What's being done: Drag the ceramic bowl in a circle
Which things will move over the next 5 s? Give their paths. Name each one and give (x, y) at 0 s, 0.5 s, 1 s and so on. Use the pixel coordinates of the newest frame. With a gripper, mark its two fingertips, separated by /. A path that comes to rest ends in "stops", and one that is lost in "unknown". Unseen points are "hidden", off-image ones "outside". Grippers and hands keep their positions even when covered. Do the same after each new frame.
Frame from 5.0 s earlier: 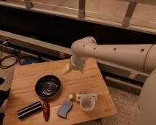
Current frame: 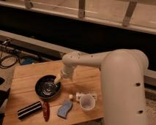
black ceramic bowl: (48, 88) (49, 86) (49, 85) (49, 83) (49, 82) (49, 81) (50, 79) (50, 78) (50, 77) (50, 75) (51, 74)
robot's right gripper: (55, 84)/(70, 81) (53, 84)/(68, 81) (51, 84)/(66, 81) (53, 86)/(67, 83) (54, 86)/(63, 84) (55, 84)/(61, 83) (56, 79)/(57, 78) (58, 75)/(59, 74) (60, 72)/(61, 72) (62, 71)/(63, 71) (61, 71)/(62, 71)

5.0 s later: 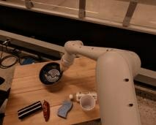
black ceramic bowl: (51, 74) (51, 74) (52, 73) (53, 73) (54, 72) (54, 72) (55, 72) (56, 71) (57, 71) (57, 70) (58, 70)
robot's right gripper: (61, 71)/(62, 71) (62, 71)/(63, 71) (62, 71)/(63, 71) (69, 70)/(70, 70) (79, 68)/(80, 69) (73, 67)/(74, 67) (70, 68)/(70, 68) (68, 68)/(69, 68) (67, 69)/(68, 69) (67, 69)/(68, 69) (69, 68)/(70, 68)

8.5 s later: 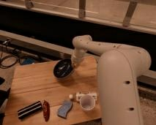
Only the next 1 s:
black ceramic bowl: (64, 70) (70, 68) (76, 66)
robot's right gripper: (74, 68)/(75, 68) (84, 66)/(85, 67) (85, 67)/(86, 68)

